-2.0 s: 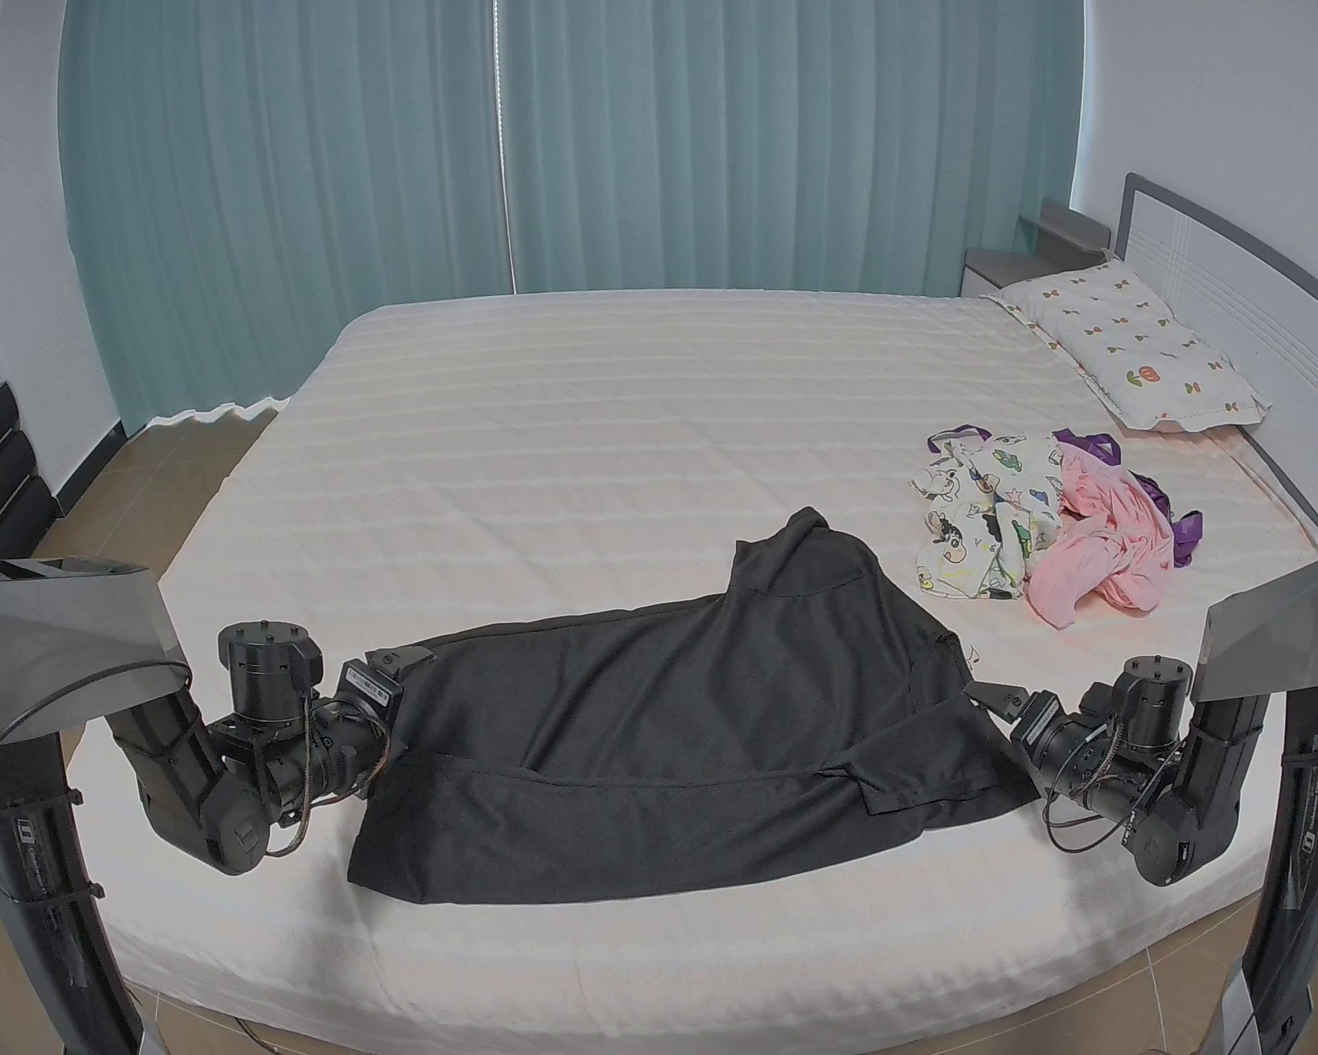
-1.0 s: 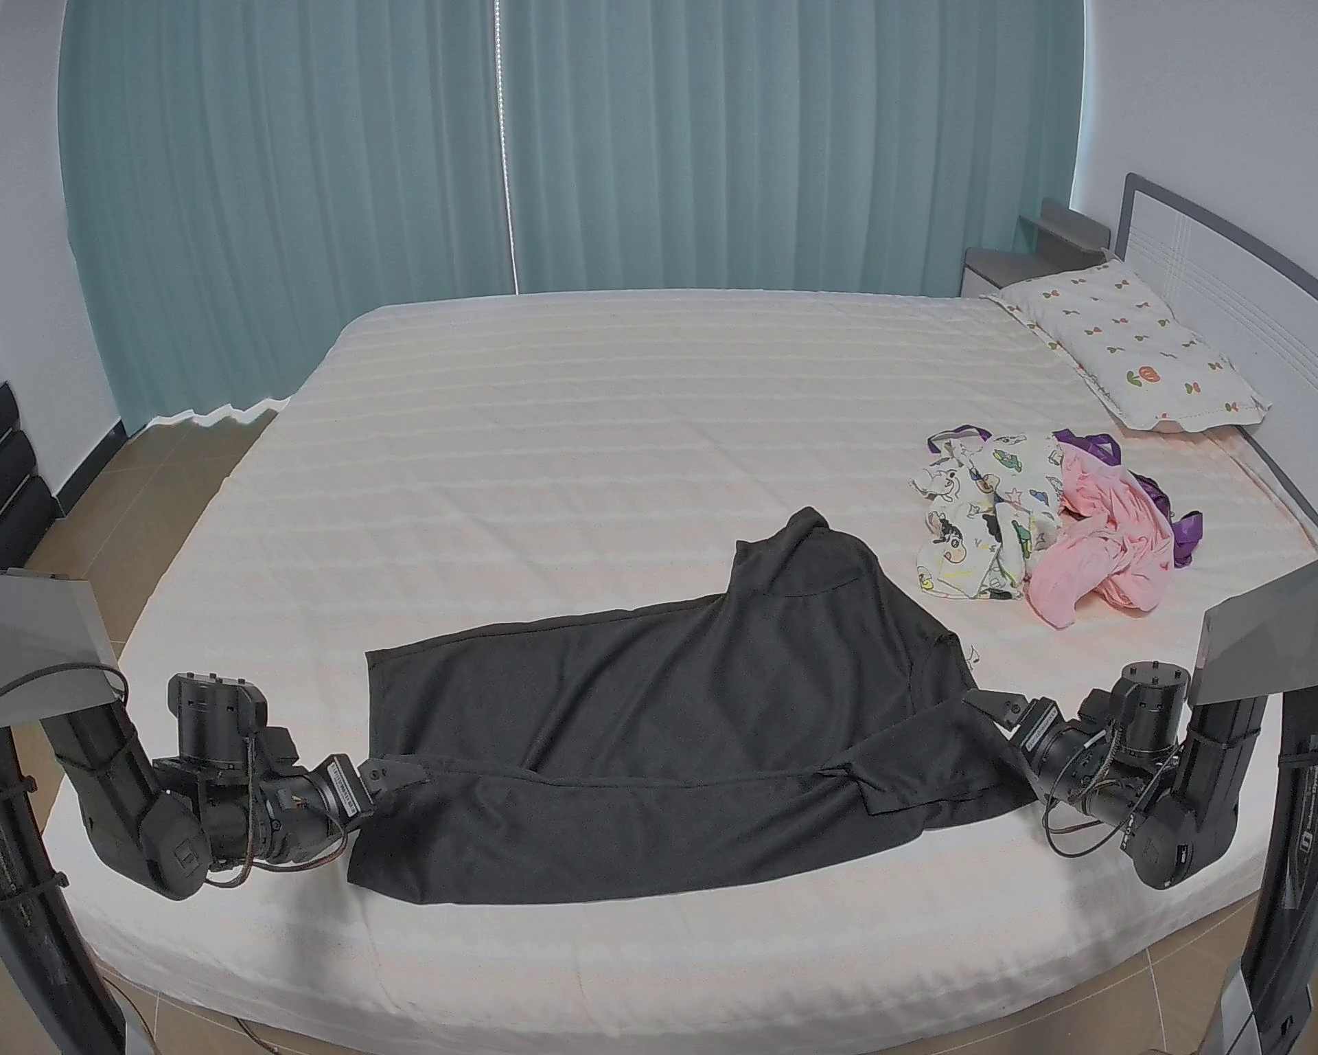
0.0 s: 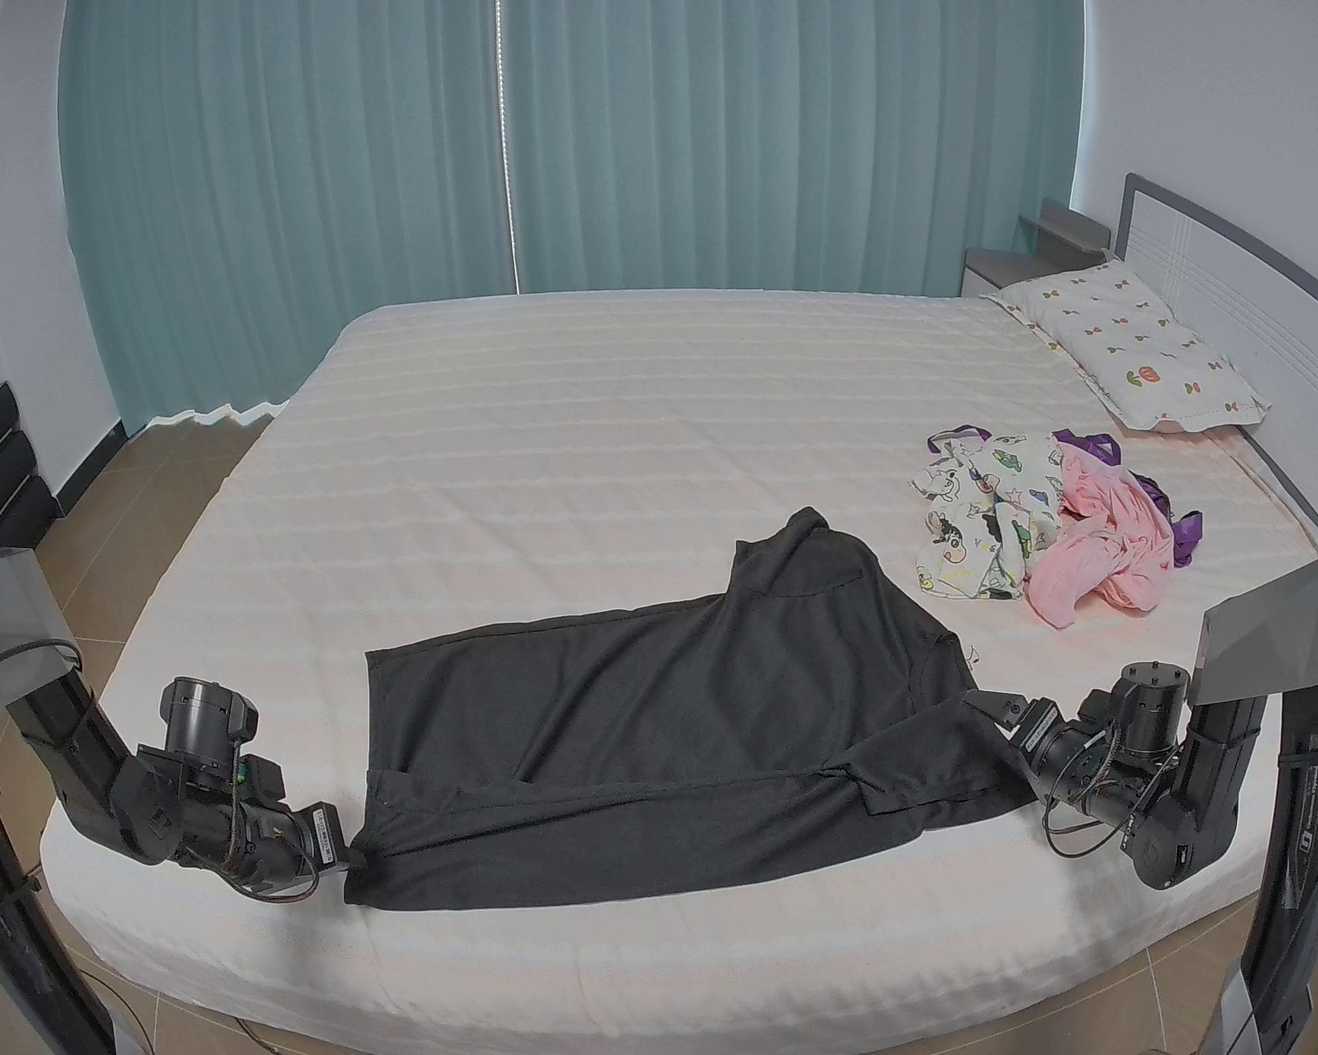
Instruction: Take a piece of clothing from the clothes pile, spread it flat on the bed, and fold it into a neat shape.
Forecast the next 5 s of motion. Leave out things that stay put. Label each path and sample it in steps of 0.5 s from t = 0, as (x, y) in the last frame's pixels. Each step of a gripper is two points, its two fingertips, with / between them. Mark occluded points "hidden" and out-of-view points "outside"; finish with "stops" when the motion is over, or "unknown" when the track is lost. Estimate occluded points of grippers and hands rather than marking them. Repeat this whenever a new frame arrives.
robot's left gripper: (361, 863)/(365, 861) (334, 865)/(398, 842) (348, 796)/(414, 744) (362, 805)/(429, 756) (384, 784)/(387, 781) (358, 767)/(361, 763) (356, 765)/(359, 762) (358, 767)/(361, 764) (357, 768)/(361, 764) (358, 771)/(360, 767) (348, 797)/(379, 763)
robot's right gripper: (971, 693)/(1005, 749) (971, 693)/(1005, 749) (970, 693)/(1004, 749) (968, 693)/(1002, 749) (968, 685)/(1010, 730) (947, 680)/(996, 714) (927, 679)/(977, 704) (929, 702)/(963, 714) (953, 690)/(956, 691) (960, 682)/(962, 683) (940, 687)/(957, 694)

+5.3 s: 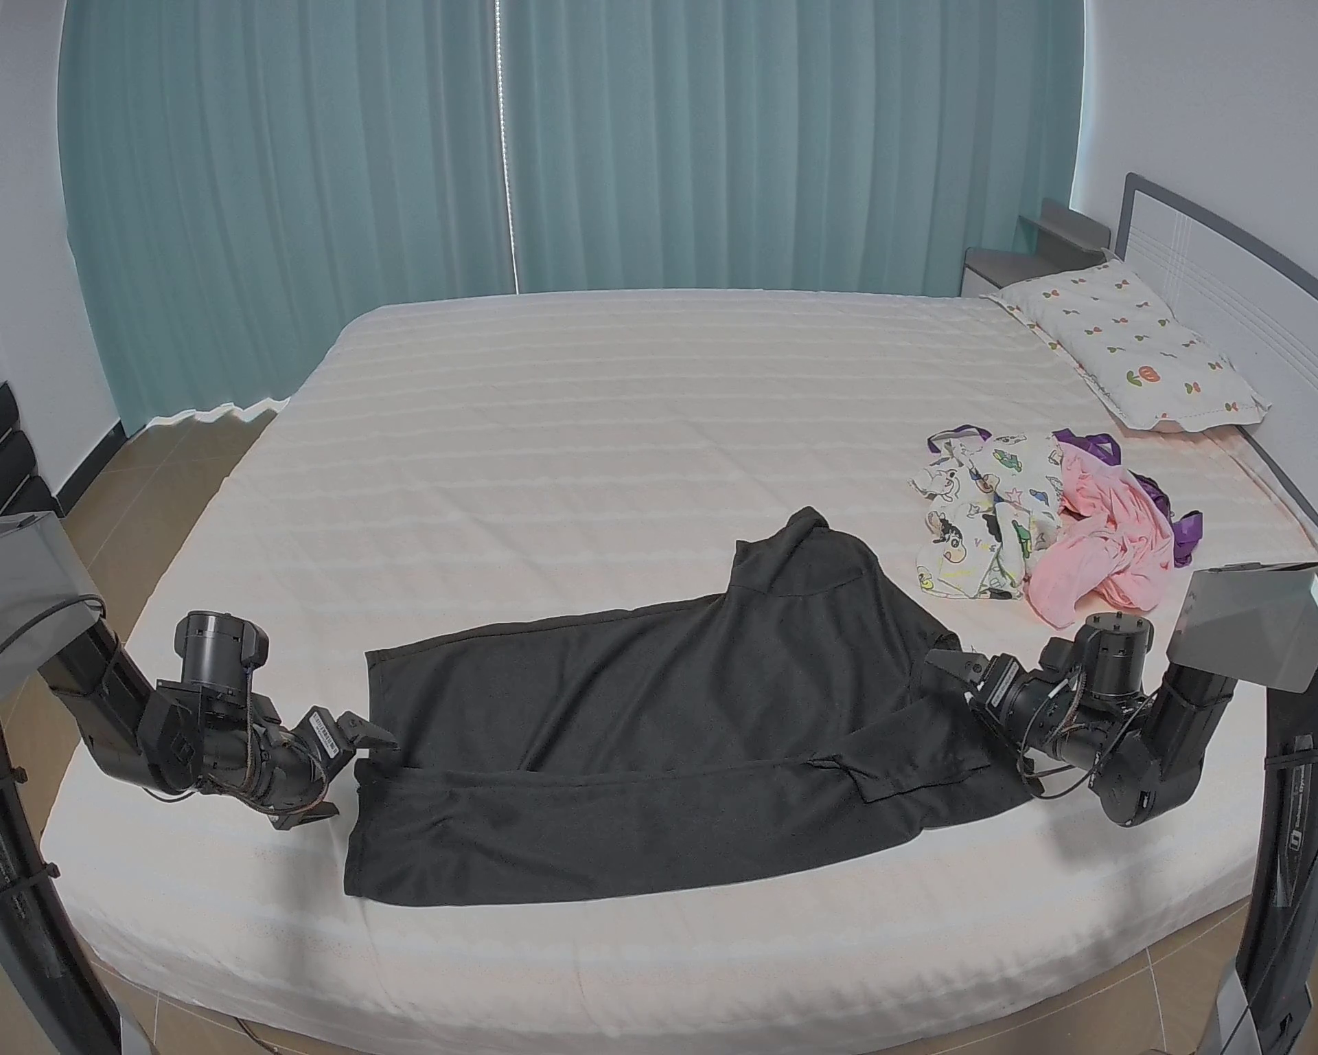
black shirt: (698, 736) (700, 762) (700, 785) stops
robot's left gripper: (336, 806)/(394, 744) (336, 795)/(389, 729) (331, 784)/(384, 717) (339, 732)/(392, 667) (353, 725)/(403, 664) (353, 730)/(404, 670) (362, 689)/(365, 685) (353, 683)/(356, 678) (354, 695)/(357, 691) (354, 697)/(356, 693) (346, 682)/(348, 678)
robot's right gripper: (934, 650)/(974, 695) (958, 629)/(986, 691) (955, 633)/(984, 694) (951, 637)/(981, 698) (943, 645)/(975, 703) (942, 647)/(974, 705) (931, 632)/(971, 682) (891, 578)/(948, 607) (836, 568)/(899, 581) (839, 583)/(885, 592) (879, 571)/(882, 572)

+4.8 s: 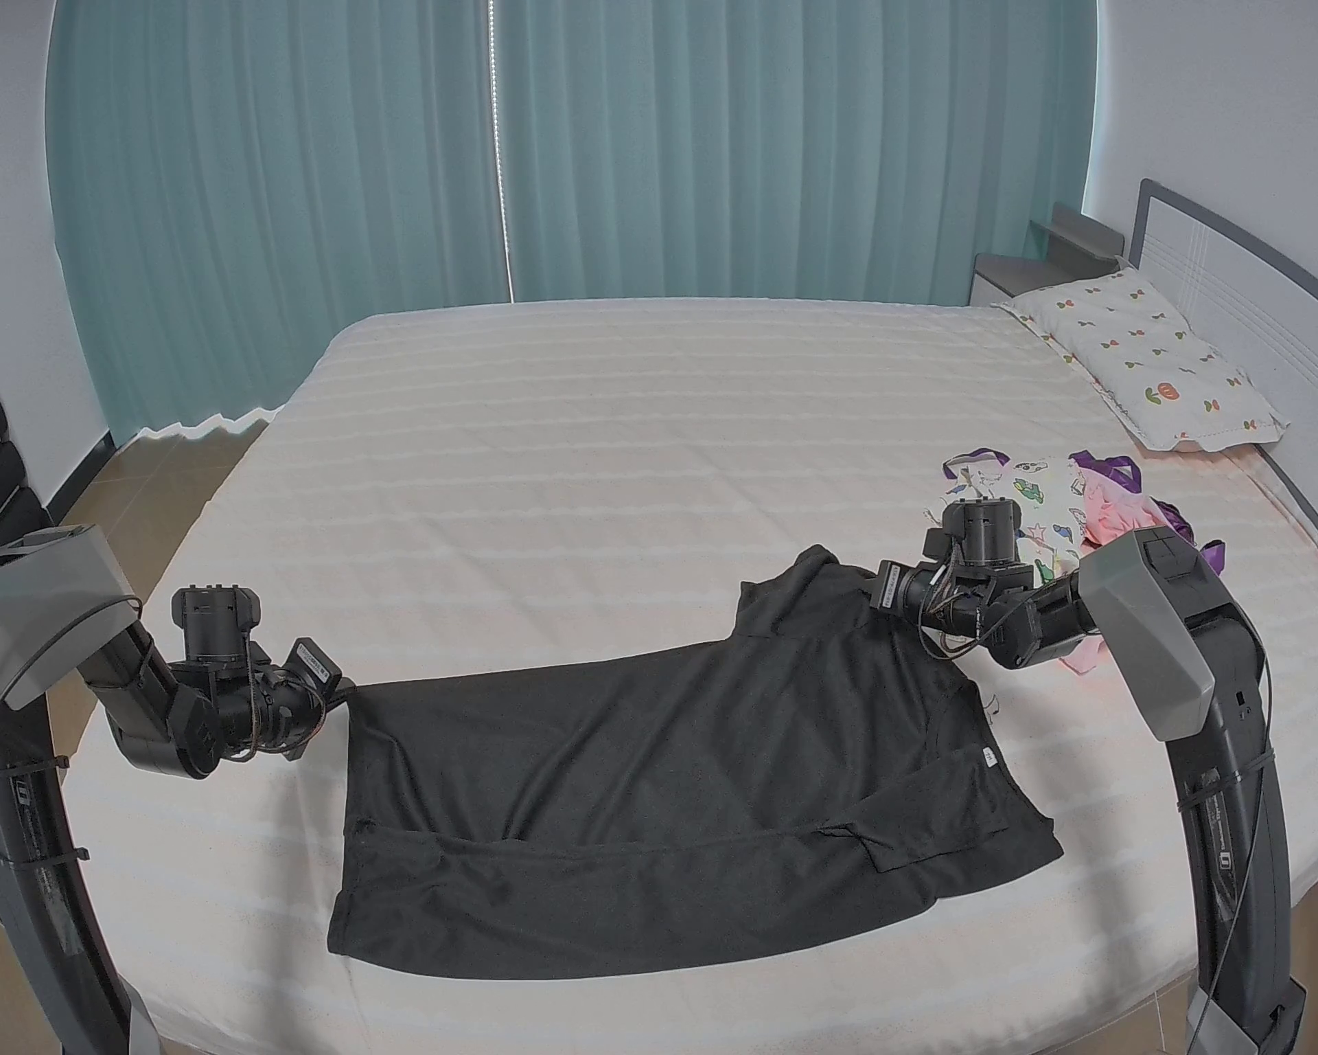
black shirt: (696, 791) (691, 783) (688, 778) (689, 777) (688, 791) (696, 822) (698, 830) stops
robot's left gripper: (351, 690)/(353, 686) (342, 666)/(344, 662) (337, 657)/(339, 652) (332, 654)/(335, 650) (324, 686)/(327, 682) (323, 743)/(326, 740) (330, 808)/(334, 805) (333, 843)/(342, 837) (303, 868)/(357, 826) (316, 796)/(343, 726) (361, 815)/(380, 735)
robot's right gripper: (870, 580)/(874, 581) (888, 562)/(892, 563) (898, 558)/(901, 560) (909, 564)/(912, 566) (937, 595)/(940, 597) (956, 672)/(960, 673) (964, 733)/(968, 733) (977, 743)/(982, 743) (969, 674)/(1022, 697) (921, 632)/(960, 673) (907, 680)/(945, 717)

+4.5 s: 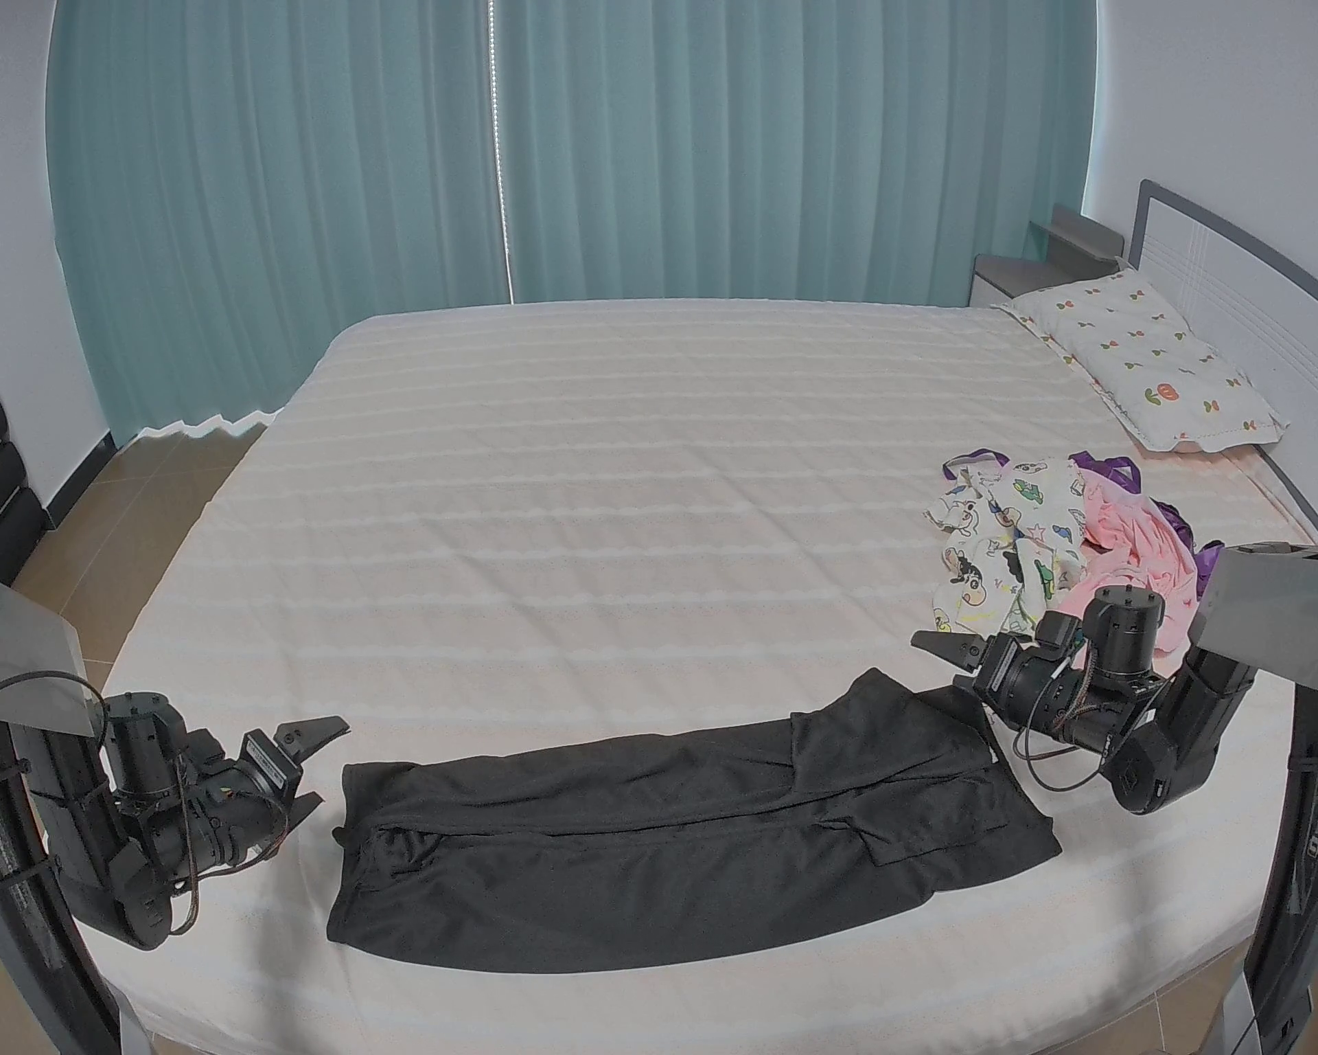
robot's left gripper: (316, 796)/(343, 726) (361, 815)/(380, 735) (367, 830)/(389, 751) (369, 832)/(390, 754) (368, 831)/(389, 752) (320, 807)/(361, 740) (366, 789)/(403, 715) (409, 823)/(454, 752) (405, 845)/(456, 778) (382, 839)/(429, 770) (384, 817)/(393, 802)
robot's right gripper: (921, 632)/(960, 673) (907, 680)/(945, 717) (916, 718)/(932, 727) (945, 734)/(948, 735) (937, 737)/(971, 752) (946, 718)/(989, 738) stops

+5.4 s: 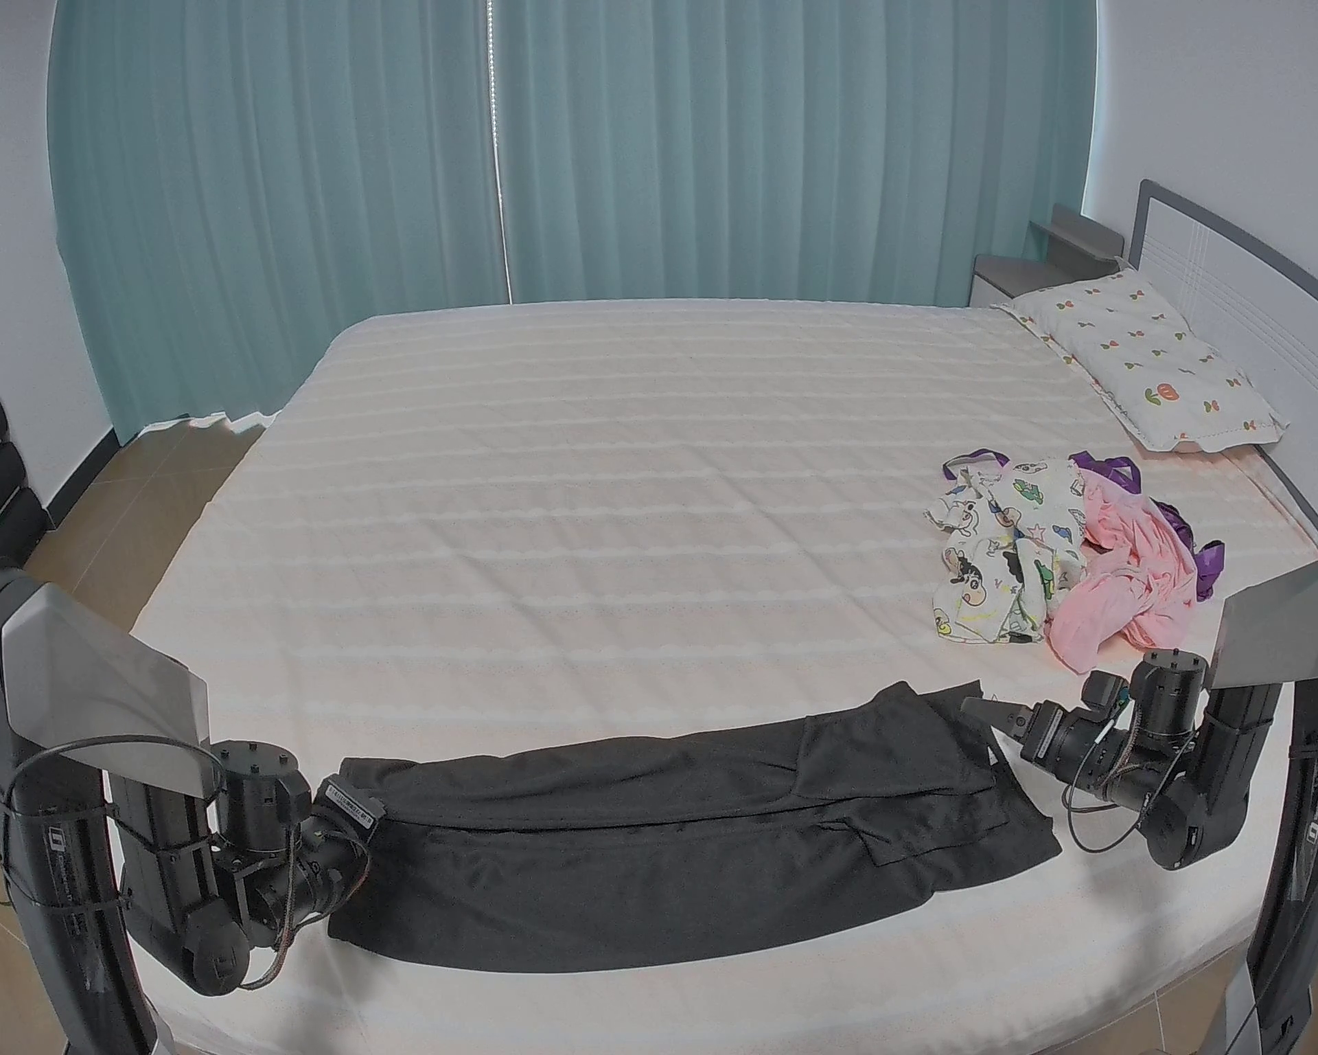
robot's left gripper: (379, 810)/(381, 806) (377, 807)/(379, 802) (378, 805)/(380, 801) (378, 805)/(380, 801) (378, 806)/(381, 801) (379, 806)/(381, 802) (371, 794)/(373, 790) (369, 793)/(372, 788) (329, 816)/(370, 743) (319, 824)/(368, 758) (344, 807)/(351, 799)
robot's right gripper: (970, 698)/(1013, 725) (972, 691)/(1013, 737) (927, 713)/(979, 771) (937, 729)/(996, 786) (908, 717)/(967, 783) (904, 723)/(946, 771) (922, 743)/(926, 746) (930, 722)/(933, 726) stops

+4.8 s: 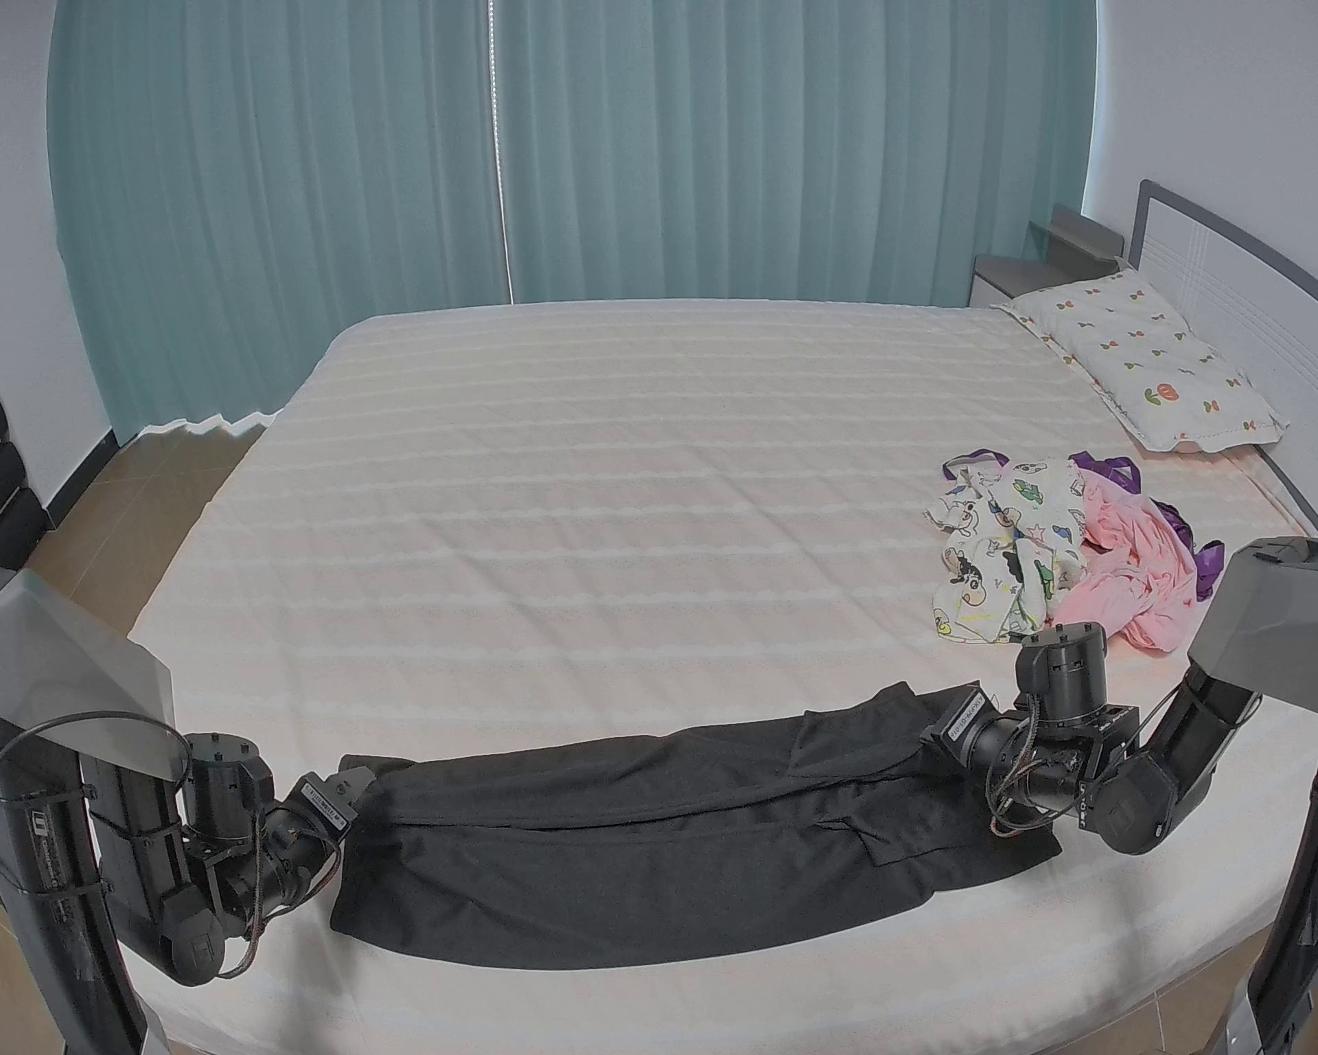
black shirt: (694, 835) (692, 830) (683, 810) (692, 825) stops
robot's left gripper: (328, 828)/(369, 776) (334, 766)/(337, 763) (318, 691)/(320, 687) (329, 784)/(331, 780) (344, 830)/(347, 827) (337, 853)/(365, 823) (306, 832)/(357, 770) (318, 826)/(380, 777) (337, 815)/(408, 789) (347, 841)/(420, 821) (384, 842)/(391, 840)
robot's right gripper: (928, 729)/(931, 733) (929, 714)/(932, 718) (952, 617)/(954, 621) (956, 739)/(959, 742) (957, 768)/(960, 770) (934, 769)/(983, 796) (965, 715)/(1029, 761) (974, 697)/(1036, 745) (963, 704)/(1027, 751) stops

